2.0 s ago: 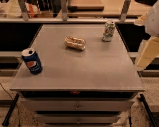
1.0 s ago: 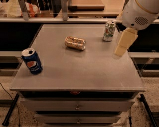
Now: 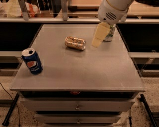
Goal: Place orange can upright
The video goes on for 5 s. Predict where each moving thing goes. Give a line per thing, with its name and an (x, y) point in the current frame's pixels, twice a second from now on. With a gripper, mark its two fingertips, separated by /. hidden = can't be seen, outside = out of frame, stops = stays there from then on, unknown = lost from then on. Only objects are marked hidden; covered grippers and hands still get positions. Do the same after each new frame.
orange can: (75, 43) (75, 43) (75, 43) (75, 43) (75, 43) (75, 43) (75, 43) (75, 43) (76, 41) (77, 37) (78, 32)
robot gripper: (94, 48)/(100, 15) (81, 42)/(88, 14) (70, 43)/(80, 19) (64, 46)/(77, 25) (63, 50)/(77, 30) (63, 50)/(77, 32) (65, 50)/(76, 34) (68, 48)/(74, 37) (68, 46)/(74, 36) (69, 41)/(74, 30) (70, 36)/(73, 24)

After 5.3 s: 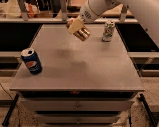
orange can: (78, 30) (79, 33) (80, 37) (81, 40) (80, 41) (78, 43) (76, 44) (73, 45) (72, 46) (70, 47) (69, 47)
robot gripper: (70, 32)/(73, 21) (71, 35)/(75, 24) (72, 38)/(76, 28) (74, 40)/(78, 31) (74, 41)/(78, 32) (72, 43)/(76, 33) (69, 44)/(73, 35) (67, 46)/(71, 36) (65, 47)/(70, 37) (63, 48)/(68, 38) (62, 47)/(68, 38)

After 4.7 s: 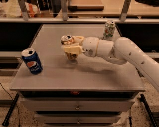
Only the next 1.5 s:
orange can: (69, 47) (71, 47) (72, 48) (72, 49)
robot gripper: (63, 48)/(68, 38) (62, 49)/(70, 36) (63, 53)/(75, 34) (65, 56)/(79, 32)

